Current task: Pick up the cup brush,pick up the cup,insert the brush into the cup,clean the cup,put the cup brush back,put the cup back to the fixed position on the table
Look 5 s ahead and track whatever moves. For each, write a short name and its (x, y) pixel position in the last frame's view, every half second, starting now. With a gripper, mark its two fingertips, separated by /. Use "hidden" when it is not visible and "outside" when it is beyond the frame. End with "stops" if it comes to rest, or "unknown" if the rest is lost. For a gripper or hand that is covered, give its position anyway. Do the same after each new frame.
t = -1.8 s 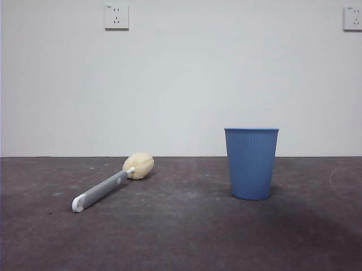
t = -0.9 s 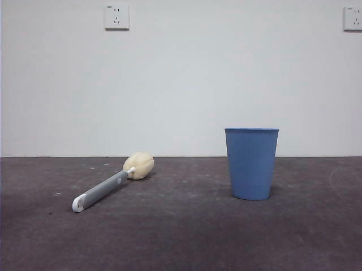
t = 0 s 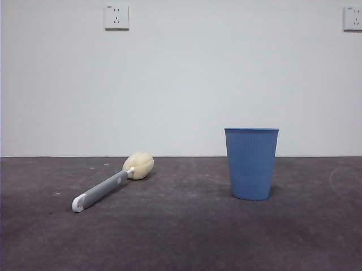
cup brush with grey handle and sponge head: (115, 181) (115, 181) (115, 181) (115, 181) (115, 181) (117, 139) (92, 69) (70, 48) (65, 54) (64, 55) (67, 62)
blue ribbed plastic cup: (251, 163) (251, 163) (251, 163) (251, 163) (251, 163) (251, 163) (251, 163) (251, 163) (251, 163) (252, 161) (256, 153)
left gripper: outside outside (46, 128)/(95, 116) (60, 165)/(110, 165) (78, 193)/(109, 199) (76, 155)/(92, 160) (37, 84)/(46, 88) (5, 61)/(11, 65) (0, 63)/(2, 67) (0, 63)/(0, 68) (0, 72)/(0, 77)
right gripper: outside outside outside outside outside outside (258, 94)/(315, 118) (240, 125)/(295, 139) (228, 149)/(275, 156) (228, 153)/(267, 158) (234, 148)/(267, 148)

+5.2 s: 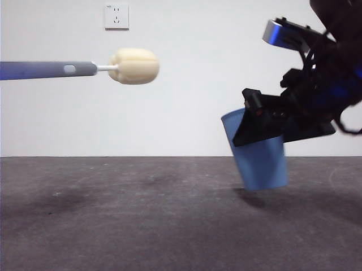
cup brush with grey handle and sponge head: (69, 69) (96, 88) (124, 131) (135, 134) (109, 131) (137, 130) (139, 141) (96, 101) (98, 76) (110, 157) (111, 180)
blue ribbed plastic cup: (257, 147) (283, 125) (278, 134) (246, 148) (264, 147) (252, 143) (247, 144) (273, 113) (298, 45) (307, 16) (308, 12)
left gripper: (0, 79)/(0, 84) (0, 97)/(0, 102) (2, 131)/(2, 137) (31, 124)/(28, 131) (4, 119)/(4, 126) (32, 125)/(29, 131) (33, 140)/(29, 146) (3, 106)/(3, 112) (46, 89)/(56, 95) (77, 173)/(89, 181) (82, 197)/(94, 204)
right gripper: (235, 144)/(268, 142) (270, 138)/(283, 130) (278, 164)/(270, 145) (252, 182)/(242, 157) (266, 180)/(256, 156) (254, 175)/(246, 151) (248, 176)/(242, 152) (261, 137)/(270, 124) (273, 51)/(307, 40) (276, 6)/(319, 5) (276, 0)/(321, 0)

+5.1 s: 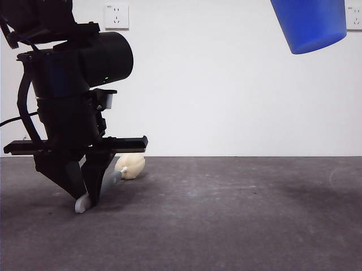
blue ribbed plastic cup: (308, 12) (275, 23) (254, 102) (247, 151) (247, 160) stops
left gripper: (82, 199)/(94, 205) (67, 165)/(101, 168) (35, 70)/(61, 65) (0, 25)/(5, 21) (0, 25)/(5, 21) (0, 26)/(4, 22) (0, 27)/(2, 24) outside (0, 20)/(1, 15) outside outside
right gripper: (276, 0)/(321, 0) (245, 8)/(294, 13) (231, 98)/(273, 101) (226, 146)/(263, 147) (229, 155)/(269, 155) (254, 119)/(302, 134) (306, 27)/(355, 78) (355, 56)/(361, 107) stops

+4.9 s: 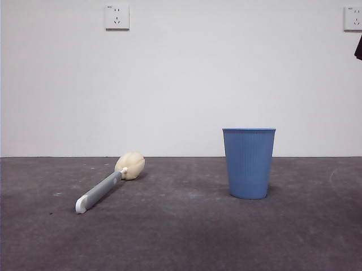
right gripper: (356, 56)/(361, 107) (356, 56)/(361, 107) (356, 57)/(361, 107) (356, 57)/(361, 108) (341, 50)/(361, 99) outside outside outside outside outside outside

